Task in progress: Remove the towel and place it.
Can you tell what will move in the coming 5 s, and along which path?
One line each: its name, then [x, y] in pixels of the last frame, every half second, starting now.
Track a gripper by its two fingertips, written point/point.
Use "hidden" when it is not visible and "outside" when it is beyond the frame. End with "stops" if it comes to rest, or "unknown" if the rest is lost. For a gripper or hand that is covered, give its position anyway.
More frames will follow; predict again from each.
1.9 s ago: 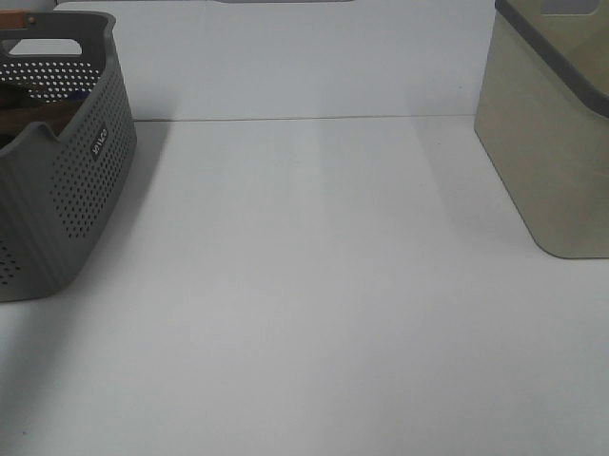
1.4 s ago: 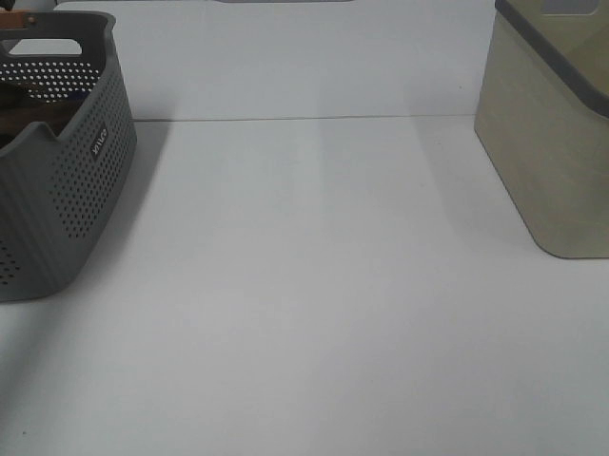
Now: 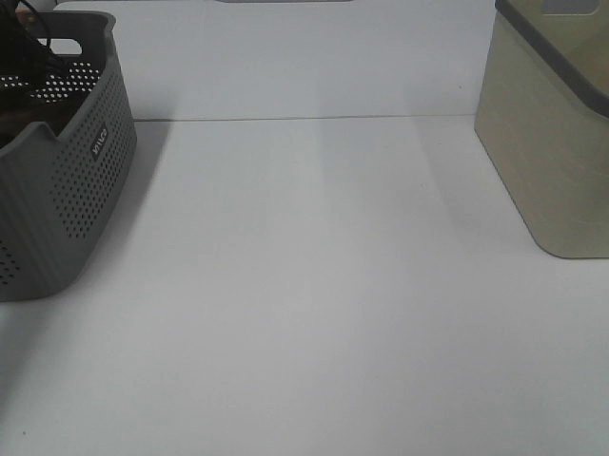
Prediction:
brown towel: [30, 116] [30, 116] [30, 116] [30, 115] [29, 112] [27, 92] [67, 80] [109, 69] [155, 74] [199, 83] [213, 74]
left gripper: [10, 91]/[40, 87] [11, 100]/[38, 97] [12, 110]/[36, 107] [15, 114]/[32, 113] [19, 110]/[25, 109] [12, 35]/[18, 34] outside outside outside outside outside
right gripper: outside outside outside outside outside outside outside outside outside [468, 172]/[495, 152] [338, 186]/[373, 154]

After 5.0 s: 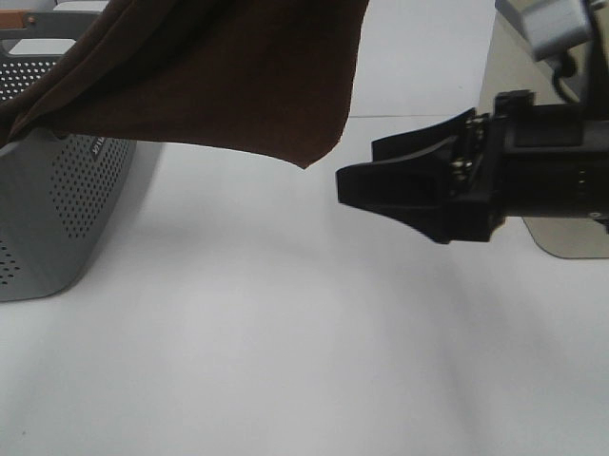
brown towel: [213, 74] [221, 75] [236, 81] [259, 94] [345, 99] [388, 105] [333, 116] [323, 112] [313, 74] [314, 73] [322, 122]
right gripper: [338, 186]/[373, 154] [315, 153]/[339, 135] [314, 131]/[327, 122] [347, 125]/[352, 116] [419, 141]/[417, 130] outside outside outside outside outside outside

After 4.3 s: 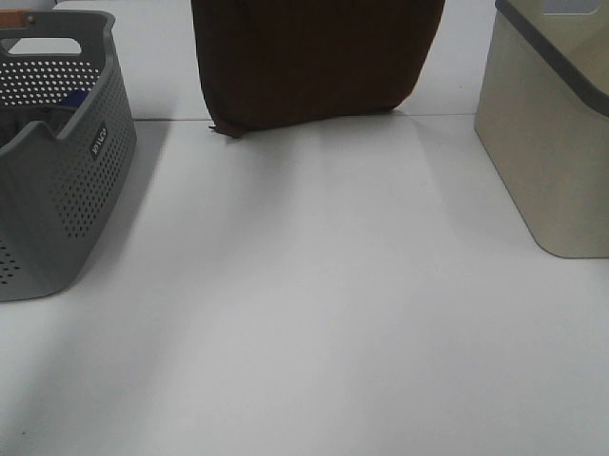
brown towel: [312, 57] [319, 106] [326, 154] [333, 205] [332, 283] [329, 314] [327, 319] stops
left gripper: outside outside outside [161, 217]/[173, 218] [153, 367]/[166, 370] [120, 398]/[192, 439] [121, 332]/[211, 380] [139, 200]/[213, 218] [148, 128]/[210, 131] [170, 124]/[226, 128] [181, 122]/[233, 127]
right gripper: outside outside outside [512, 246]/[521, 250] [552, 376]/[562, 383] [541, 417]/[558, 438] [524, 349]/[561, 362] [473, 203]/[524, 199] [413, 139]/[451, 136] [384, 151]/[415, 144] [374, 159]/[402, 152]

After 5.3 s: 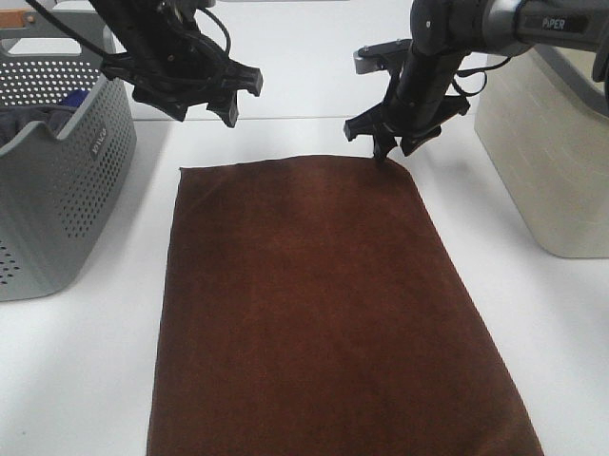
brown towel: [327, 319] [328, 319] [332, 317] [335, 316] [335, 316] [335, 315] [336, 304] [333, 285] [329, 278] [328, 283] [328, 286]
left gripper: [181, 122]/[232, 127] [182, 125]/[233, 131] [188, 141]/[236, 148] [197, 152]/[242, 160] [193, 167]/[228, 169] [208, 176]/[221, 178] [217, 141]/[223, 141] [228, 89]/[235, 89] [236, 76]/[243, 74] [239, 91]/[246, 89] [236, 94]/[253, 88]
right gripper: [379, 162]/[406, 156] [384, 180]/[397, 175] [396, 171]/[405, 168] [405, 164]/[412, 162] [405, 164]/[412, 162] [405, 163]/[412, 161] [403, 132]/[410, 130] [391, 101]/[398, 99] [384, 95]/[392, 94] [388, 102]/[396, 100] [384, 111]/[395, 108]

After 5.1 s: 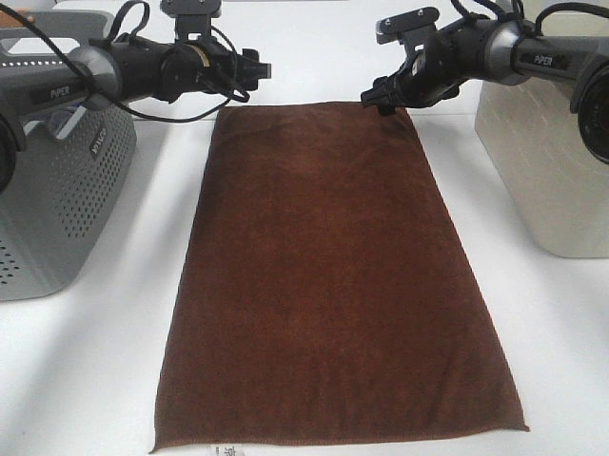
left gripper: [234, 93]/[255, 85] [239, 32]/[257, 25] outside outside outside outside outside outside outside outside outside
right gripper: [383, 114]/[394, 110] [389, 22]/[401, 21] outside outside outside outside outside outside outside outside outside

